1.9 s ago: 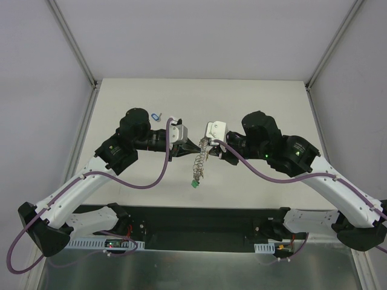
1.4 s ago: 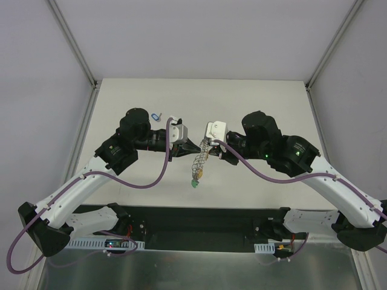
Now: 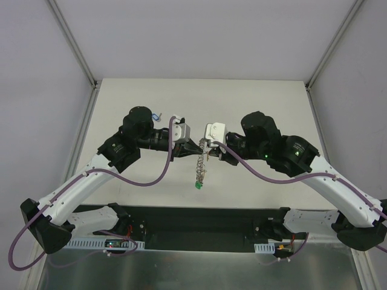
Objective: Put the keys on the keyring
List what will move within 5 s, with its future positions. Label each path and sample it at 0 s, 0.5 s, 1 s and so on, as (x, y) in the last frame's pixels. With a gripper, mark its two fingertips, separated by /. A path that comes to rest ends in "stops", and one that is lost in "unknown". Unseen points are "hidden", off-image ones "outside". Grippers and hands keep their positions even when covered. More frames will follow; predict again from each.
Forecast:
metal keyring disc with attached keys: (201, 161) (202, 161) (203, 162) (205, 165) (205, 165) stops
robot's left gripper: (204, 151)/(204, 152) (205, 152)/(205, 153) (206, 152)/(206, 153) (207, 157)/(207, 158) (206, 156)/(207, 157) (208, 154)/(208, 154) stops
robot's right gripper: (209, 153)/(209, 153) (208, 154)/(208, 154) (208, 154)/(208, 154) (209, 159)/(210, 152) (218, 160)/(220, 150) (213, 158)/(214, 151) (212, 155)/(212, 155) stops

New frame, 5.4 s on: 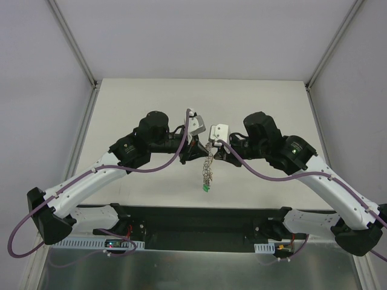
metal keyring disc with attached keys: (208, 164) (207, 161) (206, 161) (208, 166) (208, 170) (209, 172) (208, 169) (195, 156) (196, 157) (197, 159) (198, 161)
key with yellow tag: (212, 159) (211, 158) (210, 157) (214, 160) (215, 163) (216, 164) (214, 161) (202, 155) (202, 156) (202, 157) (202, 159)
robot's left gripper: (210, 152)/(210, 152) (210, 148)/(210, 148) (206, 146)/(207, 148) (200, 146)/(203, 155) (207, 158)/(207, 166) (211, 160)/(211, 164) (208, 156)/(208, 157) (199, 147)/(199, 147) (199, 146)/(199, 146) (199, 152)/(199, 153) (199, 152)/(199, 153)
robot's right gripper: (214, 157)/(215, 157) (213, 157)/(213, 157) (212, 155)/(212, 155) (212, 157)/(212, 157) (214, 161)/(214, 161) (213, 162)/(213, 162) (214, 158)/(214, 158) (210, 162)/(210, 160) (208, 156)/(212, 145) (205, 157)/(206, 148) (204, 159)/(205, 154)

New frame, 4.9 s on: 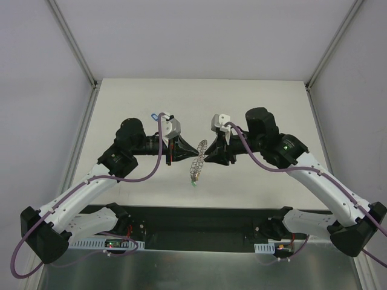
metal keyring disc with attached keys: (198, 161) (198, 163) (196, 165) (198, 180) (199, 183) (199, 183) (199, 183) (199, 183) (199, 183) (202, 183) (207, 182)
key with yellow tag: (202, 159) (201, 160) (200, 162) (205, 178) (206, 182) (206, 182) (206, 182) (207, 182) (208, 182) (210, 182) (214, 183)
robot's left gripper: (199, 153)/(199, 153) (199, 152)/(199, 153) (198, 153)/(198, 154) (196, 152)/(196, 158) (199, 162)/(202, 174) (188, 173)/(195, 183) (185, 175)/(192, 185) (184, 177)/(192, 187) (185, 178)/(192, 188) (189, 178)/(197, 188) (194, 180)/(199, 183)
robot's right gripper: (204, 159)/(205, 154) (203, 158)/(203, 157) (202, 157)/(202, 157) (205, 157)/(205, 157) (219, 165)/(224, 159) (220, 186)/(225, 183) (215, 193)/(219, 190) (215, 195)/(218, 192) (219, 194)/(219, 194) (222, 191)/(222, 191) (225, 192)/(225, 192)

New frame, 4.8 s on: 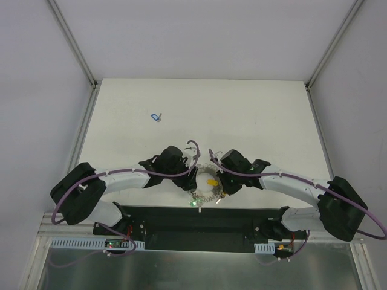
metal keyring disc with attached keys: (205, 183) (210, 181) (199, 172) (190, 165) (189, 165) (189, 165) (189, 165) (190, 163) (199, 147) (189, 152) (184, 166)
key with yellow tag: (212, 182) (216, 183) (205, 175) (196, 169) (196, 169) (196, 169) (196, 169) (201, 167) hidden (193, 151) (191, 164)
robot's left gripper: (192, 181)/(198, 186) (195, 173)/(199, 176) (178, 158)/(183, 159) (165, 141)/(179, 148) (151, 138)/(167, 148) (149, 138)/(166, 147) (150, 139)/(167, 148) (151, 139)/(168, 149) (154, 134)/(170, 146) (168, 142)/(178, 161) (174, 144)/(181, 167)
robot's right gripper: (224, 192)/(224, 192) (228, 193)/(228, 193) (219, 190)/(220, 189) (208, 170)/(212, 167) (201, 168)/(205, 166) (199, 164)/(203, 162) (203, 168)/(207, 166) (205, 165)/(205, 165) (198, 141)/(198, 141) (197, 148)/(197, 148) (195, 161)/(195, 161)

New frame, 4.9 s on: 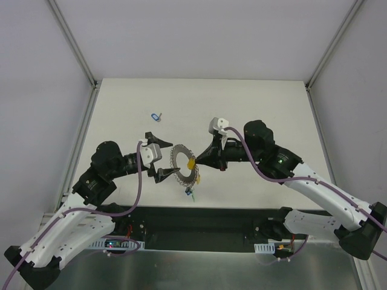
metal keyring disc with attached keys: (184, 166) (183, 167) (182, 167) (182, 164) (182, 162) (181, 157) (178, 155) stops
key with yellow tag: (191, 164) (189, 166) (188, 166) (188, 164) (189, 162) (186, 156) (180, 148) (182, 145) (184, 144) (186, 144) (188, 144)
robot's left gripper: (174, 145)/(181, 167) (178, 137)/(184, 161) (181, 140)/(185, 158) (185, 146)/(186, 154) (181, 144)/(183, 150) (173, 138)/(176, 144) (168, 136)/(172, 141) stops
robot's right gripper: (195, 160)/(195, 160) (194, 162)/(194, 162) (192, 162)/(192, 162) (192, 161)/(192, 161) (195, 157)/(200, 144) (189, 155)/(199, 146) (185, 147)/(193, 141) (189, 142)/(193, 139) (212, 127)/(220, 123) (188, 151)/(195, 144) (188, 146)/(193, 142)

